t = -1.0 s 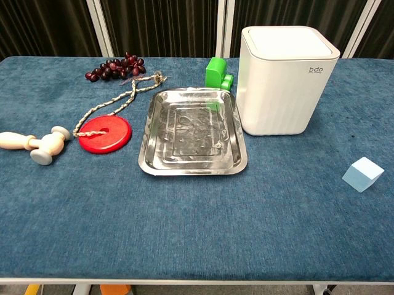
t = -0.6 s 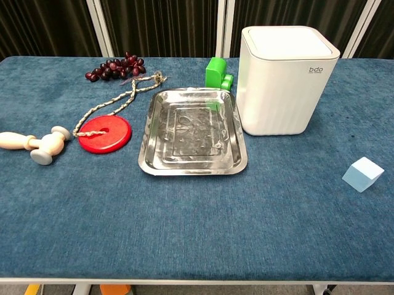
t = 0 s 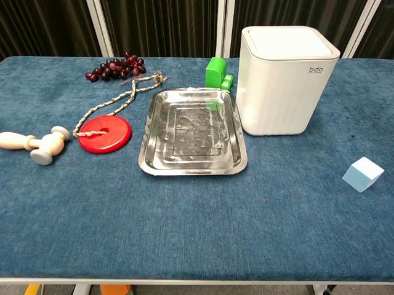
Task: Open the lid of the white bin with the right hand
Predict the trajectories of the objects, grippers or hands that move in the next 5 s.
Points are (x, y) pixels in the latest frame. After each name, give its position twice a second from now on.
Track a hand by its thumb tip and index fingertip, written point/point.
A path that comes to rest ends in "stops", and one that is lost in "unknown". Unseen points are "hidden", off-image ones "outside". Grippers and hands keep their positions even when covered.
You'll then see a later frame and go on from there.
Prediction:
white bin lid: (289, 42) (289, 42) (288, 43) (284, 24) (282, 20) stops
light blue cube: (363, 174) (363, 174) (363, 174) (363, 174) (363, 174) (365, 175) (362, 139) (346, 44) (319, 1) hidden hidden
five-fingered robot hand: outside (338, 109)/(319, 45) (334, 117)/(315, 55) (379, 117)/(359, 23) outside (385, 193)/(363, 147) (363, 155)/(347, 136) (344, 60)/(329, 43) (327, 9)/(313, 0) (345, 0)/(326, 0) outside

